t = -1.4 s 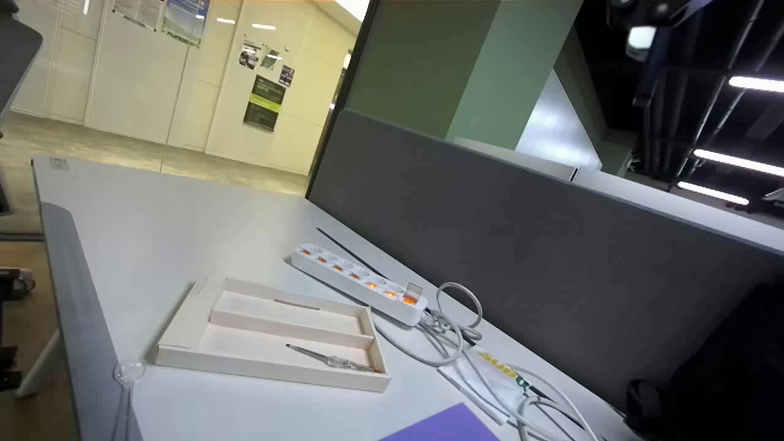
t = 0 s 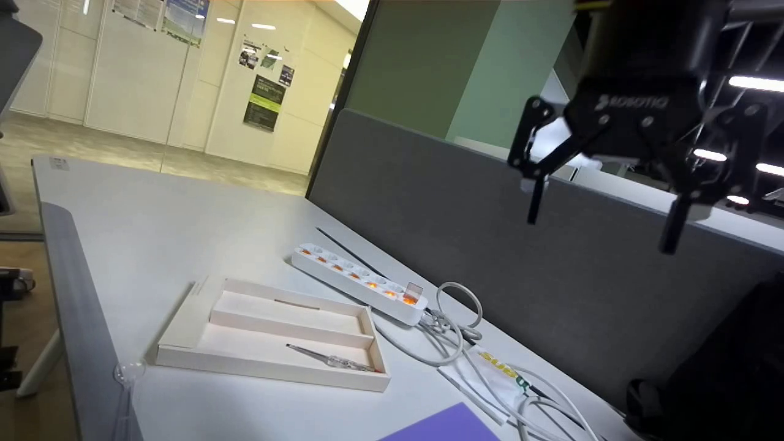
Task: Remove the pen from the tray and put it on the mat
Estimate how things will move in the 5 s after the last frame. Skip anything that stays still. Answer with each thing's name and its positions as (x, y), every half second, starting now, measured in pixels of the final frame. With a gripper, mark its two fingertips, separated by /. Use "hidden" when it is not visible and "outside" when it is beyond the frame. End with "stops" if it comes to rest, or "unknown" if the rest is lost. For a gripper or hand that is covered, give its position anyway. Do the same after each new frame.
black robot gripper: (532, 222)/(666, 251) (468, 243)/(577, 274) (405, 265)/(489, 297) (344, 287)/(404, 319) (321, 304)/(385, 331) (299, 321)/(366, 342) (302, 338)/(365, 347) (304, 355)/(363, 351) (311, 360)/(355, 354) (320, 360)/(343, 355) (327, 348)/(340, 343)

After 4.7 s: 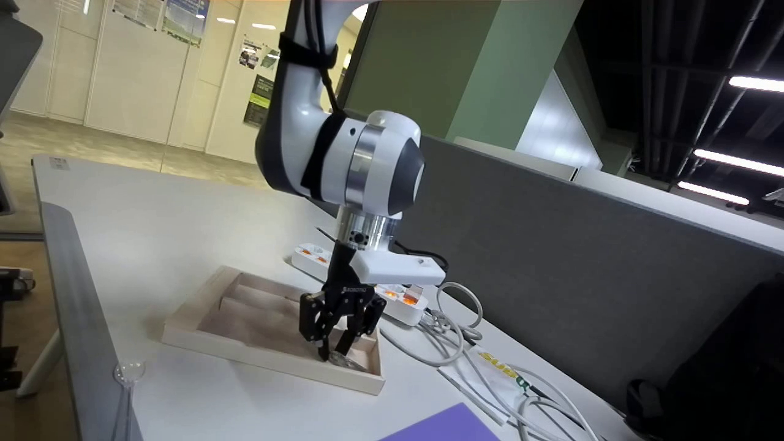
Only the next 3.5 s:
clear pen with red end: (334, 358) (339, 335) (344, 312) (381, 355) (423, 409) hidden hidden hidden
black robot gripper: (325, 360)/(338, 355) (329, 337)/(341, 332) (333, 313)/(344, 308) (366, 352)/(379, 347) (403, 400)/(420, 396) outside outside outside

